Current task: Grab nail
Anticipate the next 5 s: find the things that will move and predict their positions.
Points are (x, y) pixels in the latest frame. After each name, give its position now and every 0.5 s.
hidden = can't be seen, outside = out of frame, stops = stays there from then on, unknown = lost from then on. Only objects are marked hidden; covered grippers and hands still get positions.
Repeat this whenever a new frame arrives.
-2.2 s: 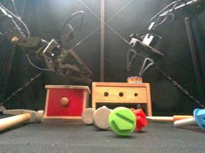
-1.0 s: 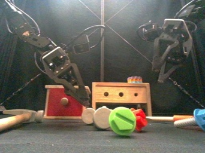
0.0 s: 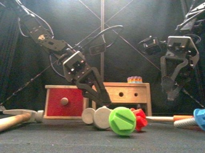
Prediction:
grey toy nail: (90, 117) (90, 117) (90, 117) (90, 117) (82, 116) (72, 116) (74, 115) (76, 115) (73, 116) (78, 116) (81, 116)
yellow toy screw: hidden hidden hidden hidden (96, 117) (83, 116) (80, 116) (86, 116) (94, 117) (89, 117) (91, 117)
robot's left gripper: (102, 96) (102, 100) (102, 103) (109, 106) (107, 100) (99, 96) (87, 94) (84, 91) (74, 75) (64, 80) (57, 83)
robot's right gripper: (171, 85) (168, 83) (165, 84) (165, 87) (165, 89) (166, 90) (167, 92) (160, 89) (128, 61) (103, 55) (85, 66)

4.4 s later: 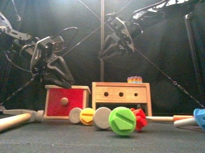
grey toy nail: (78, 116) (81, 116) (83, 116) stops
yellow toy screw: (88, 117) (91, 117) (93, 117) stops
red drawer with wooden knob: (66, 102) (66, 102) (66, 102) (66, 102) (66, 102) (66, 102) (66, 102) (66, 102) (65, 102) (63, 102) (61, 102)
robot's left gripper: (66, 79) (58, 82) (56, 88) (61, 93) (61, 95) (60, 98) (63, 97) (62, 98) (61, 98) (58, 97) (54, 97)
robot's right gripper: (107, 53) (89, 64) (77, 75) (80, 81) (81, 84) stops

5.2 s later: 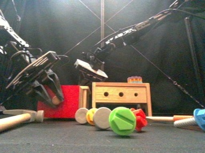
grey toy nail: (83, 116) (83, 116) (83, 116) (83, 116) (83, 116) (83, 116) (83, 116) (83, 116) (88, 116) (92, 116) (89, 103)
robot's left gripper: (53, 97) (53, 95) (52, 96) (53, 87) (44, 75) (41, 68) (39, 66) (40, 66) (38, 67) (38, 68) (37, 69)
robot's right gripper: (82, 85) (82, 85) (82, 85) (81, 84) (83, 65) (91, 52) (93, 78) (92, 96) (90, 98) (93, 107) (96, 97)

